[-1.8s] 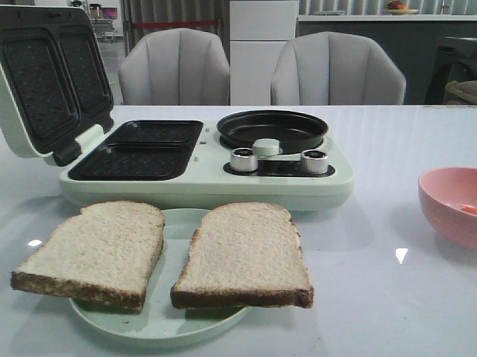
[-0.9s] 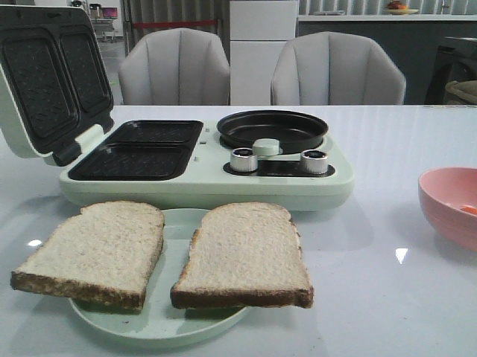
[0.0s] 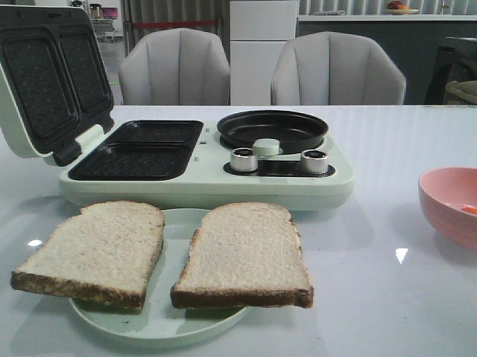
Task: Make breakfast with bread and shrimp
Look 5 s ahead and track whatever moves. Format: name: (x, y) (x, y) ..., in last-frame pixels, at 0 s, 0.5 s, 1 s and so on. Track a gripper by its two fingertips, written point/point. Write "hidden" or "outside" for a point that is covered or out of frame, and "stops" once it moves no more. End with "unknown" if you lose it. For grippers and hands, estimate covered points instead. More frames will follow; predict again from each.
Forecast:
bread slice: (95, 254) (95, 254) (95, 254) (95, 254) (95, 254) (95, 254) (97, 252) (96, 218) (108, 134) (144, 57) (163, 85)
robot's left gripper: outside outside outside outside (19, 210)/(10, 295) (56, 231)/(47, 301) (54, 248)/(50, 282) (44, 239)/(42, 260) outside outside/(74, 12) (127, 39)/(132, 50)

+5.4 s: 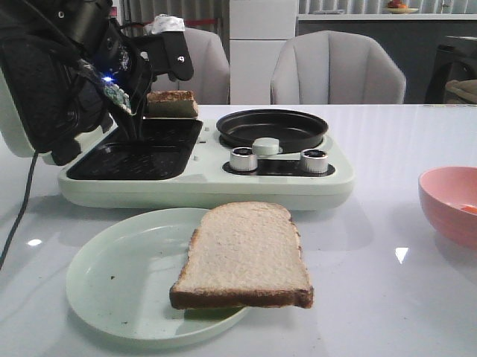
bread slice: (168, 104) (166, 116) (165, 124) stops
bread slice: (244, 257) (244, 257) (244, 257) (244, 257) (244, 257) (244, 257) (244, 257) (244, 257) (238, 261) (244, 198) (184, 106)
robot's left gripper: (135, 73)/(140, 85) (131, 61)/(145, 96) (95, 46)/(112, 85) (31, 36)/(72, 69) outside outside stops
robot's right gripper: outside outside outside outside outside outside (356, 205)/(411, 235) (274, 247)/(322, 271) (269, 250)/(291, 262) (270, 183)/(292, 194) (205, 51)/(225, 69)

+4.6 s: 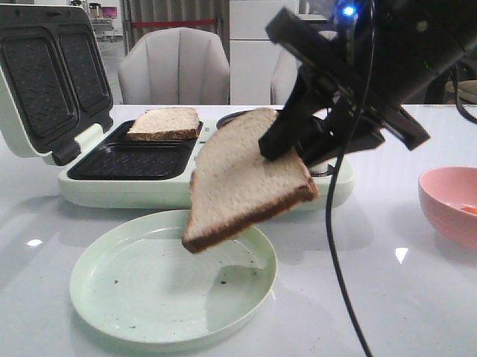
bread slice: (246, 179) (160, 79) (150, 104) (141, 131) (136, 149) stops
robot's right gripper: (267, 148)/(288, 161) (184, 56)/(203, 72) (153, 111)/(170, 123) (164, 97)/(200, 116) outside outside outside outside stops

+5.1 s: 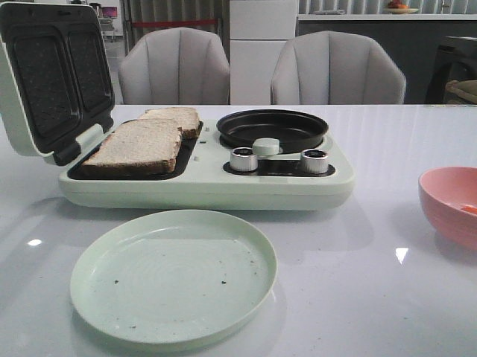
mint green sandwich maker lid: (53, 78) (78, 80) (137, 132) stops
pink bowl: (468, 208) (468, 208) (468, 208) (468, 208) (468, 208) (468, 208) (468, 208) (468, 199) (400, 79) (318, 45) (275, 45)
orange shrimp: (473, 211) (473, 211) (473, 211) (473, 211) (473, 211) (473, 211) (473, 211) (474, 205) (395, 95) (319, 71) (272, 74)
robot's right gripper: outside outside outside outside outside outside outside outside (442, 47)/(458, 42) outside outside

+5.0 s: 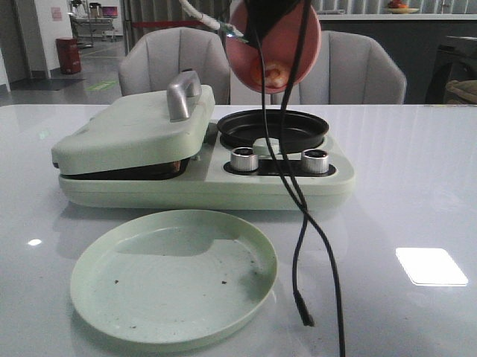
pink bowl: (273, 45) (284, 25) (296, 4) (289, 71) (305, 1) (300, 42) (358, 77) (416, 112) (475, 147) (469, 180) (464, 208)
orange shrimp: (270, 74) (278, 50) (287, 26) (284, 107) (295, 30) (290, 83) (280, 102) (269, 121) (259, 140) stops
robot's right gripper: outside outside outside (291, 22)/(294, 7) outside outside outside outside outside outside outside

